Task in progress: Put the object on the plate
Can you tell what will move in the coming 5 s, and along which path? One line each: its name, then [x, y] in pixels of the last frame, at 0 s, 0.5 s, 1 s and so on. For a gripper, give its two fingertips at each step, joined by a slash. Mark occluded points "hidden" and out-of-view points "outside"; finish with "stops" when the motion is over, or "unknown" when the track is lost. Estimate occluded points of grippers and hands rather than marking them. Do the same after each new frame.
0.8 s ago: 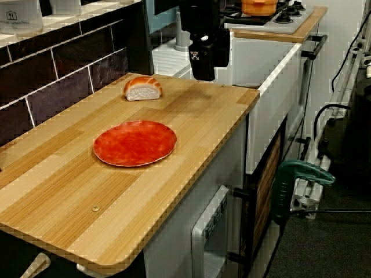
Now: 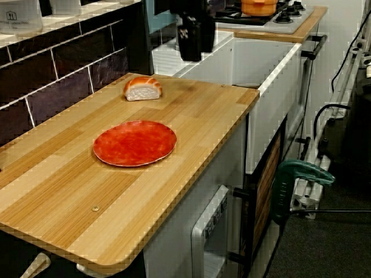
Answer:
toy salmon sushi: [143, 89] [143, 89] [142, 88] [142, 88] [142, 88] [142, 88] [143, 87] [142, 88] [142, 89] [145, 78] [152, 59]
black robot gripper: [191, 59]/[206, 50] [176, 61]/[191, 53] [167, 67]/[181, 58] [159, 73]/[172, 63] [151, 80]/[163, 69] [150, 83]/[161, 71] [150, 84]/[161, 72] [147, 86]/[158, 74] [140, 95]/[151, 82] [141, 87]/[152, 74] [148, 68]/[157, 57]

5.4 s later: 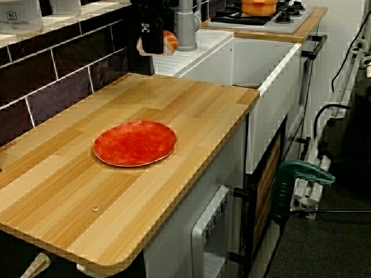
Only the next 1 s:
toy salmon sushi: [157, 43] [144, 79] [136, 100]
black robot gripper: [153, 52]/[162, 43] [140, 89]/[150, 77] [132, 111]/[143, 97]

